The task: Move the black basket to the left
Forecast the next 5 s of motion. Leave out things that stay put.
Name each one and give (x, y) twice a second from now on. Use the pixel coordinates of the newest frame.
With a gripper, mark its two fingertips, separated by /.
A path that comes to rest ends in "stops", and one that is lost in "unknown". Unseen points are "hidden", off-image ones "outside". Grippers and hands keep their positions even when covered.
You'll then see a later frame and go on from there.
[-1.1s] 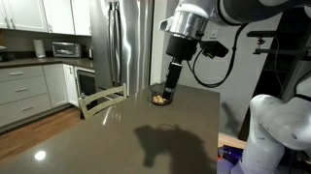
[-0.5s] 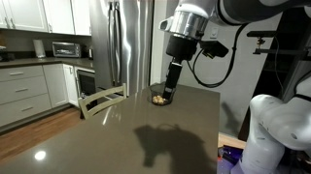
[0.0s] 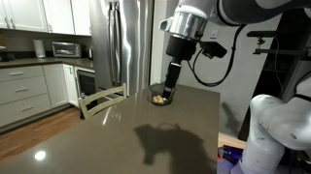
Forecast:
gripper: (168, 87)/(165, 97) (169, 79)/(162, 88) (172, 79)/(163, 85) (171, 79)/(163, 86) (172, 82)/(164, 89) (173, 82)/(164, 87) (171, 83)/(163, 87) (164, 85)/(156, 90) (164, 90)/(154, 95) (162, 96)/(155, 100) (159, 97)/(157, 98)

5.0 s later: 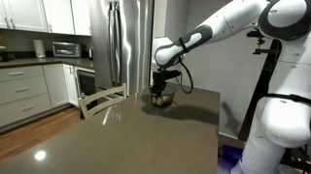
black wire mesh basket: (162, 96) (163, 97) (158, 100) (152, 104) (148, 108) (144, 113) (140, 121) (137, 129) stops
gripper: (159, 97)/(157, 98) (156, 95)/(155, 96) (150, 97)/(150, 97) (144, 101)/(144, 102) (144, 105)/(143, 106) (140, 111)/(140, 111) (141, 120)/(141, 121) (145, 129)/(145, 130) (146, 126)/(150, 133) (150, 115)/(158, 129) (154, 104)/(156, 117)

